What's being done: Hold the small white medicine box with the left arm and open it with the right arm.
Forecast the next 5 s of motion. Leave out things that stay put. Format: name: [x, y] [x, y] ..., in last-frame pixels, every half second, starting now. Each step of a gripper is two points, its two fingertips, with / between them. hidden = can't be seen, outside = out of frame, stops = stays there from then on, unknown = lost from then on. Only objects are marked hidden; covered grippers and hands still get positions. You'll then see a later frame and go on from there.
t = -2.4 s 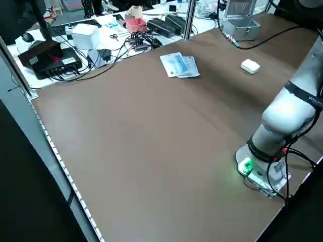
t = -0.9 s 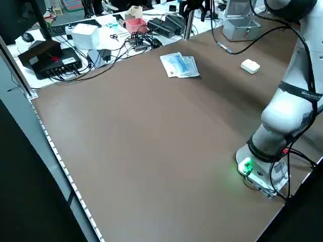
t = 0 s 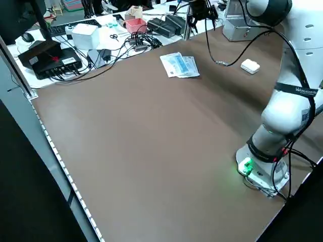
left gripper: [197, 33]/[215, 30] [205, 34]/[221, 31] [214, 37]/[228, 33] [224, 43]/[237, 38] [233, 50]/[244, 43] [240, 58]/[250, 51] [242, 63]/[252, 55] [244, 67]/[254, 60] [244, 68]/[254, 61] stops
right gripper: outside outside [262, 25]/[272, 29] [260, 35]/[270, 39] [259, 44]/[268, 48] [258, 50]/[266, 55] [257, 53]/[265, 58] [257, 57]/[264, 61] [257, 58]/[264, 62] stops

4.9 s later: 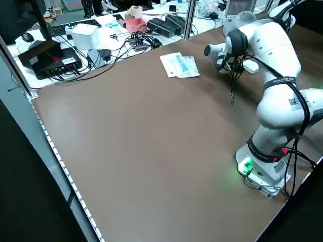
right gripper: [257, 60]/[262, 63] [257, 60]/[261, 63] [257, 61]/[261, 63] [257, 61]/[260, 63] [257, 62]/[259, 64] [256, 63]/[258, 65] [256, 64]/[258, 66] [255, 64]/[257, 66] [254, 65]/[256, 66] stops

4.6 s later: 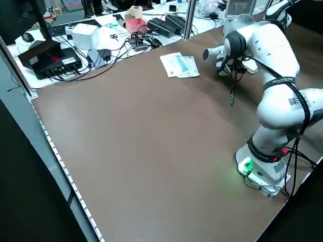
left gripper: [245, 69]/[253, 63] [245, 69]/[253, 63] [245, 69]/[253, 63] [245, 69]/[253, 63] [244, 70]/[253, 62] [243, 70]/[253, 62] [237, 69]/[248, 61] [233, 65]/[244, 57] [229, 60]/[239, 53] [218, 52]/[230, 45] [204, 42]/[218, 36]
right gripper: [253, 65]/[255, 67] [252, 65]/[254, 67] [252, 65]/[254, 67] [251, 65]/[253, 67] [251, 65]/[253, 67] [251, 65]/[253, 67] [251, 65]/[253, 67] [251, 65]/[253, 67] [251, 66]/[253, 67] [249, 68]/[252, 68] [248, 71]/[250, 71]

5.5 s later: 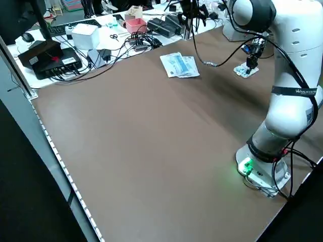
left gripper: [188, 31]/[205, 27] [183, 26]/[201, 22] [179, 20]/[198, 17] [180, 14]/[200, 12] [181, 7]/[201, 7] [182, 3]/[201, 4] outside outside outside outside outside
right gripper: [246, 74]/[249, 74] [246, 74]/[249, 74] [247, 71]/[250, 72] [253, 55]/[256, 56] [259, 39]/[262, 39] [263, 28]/[266, 28] outside outside outside outside outside

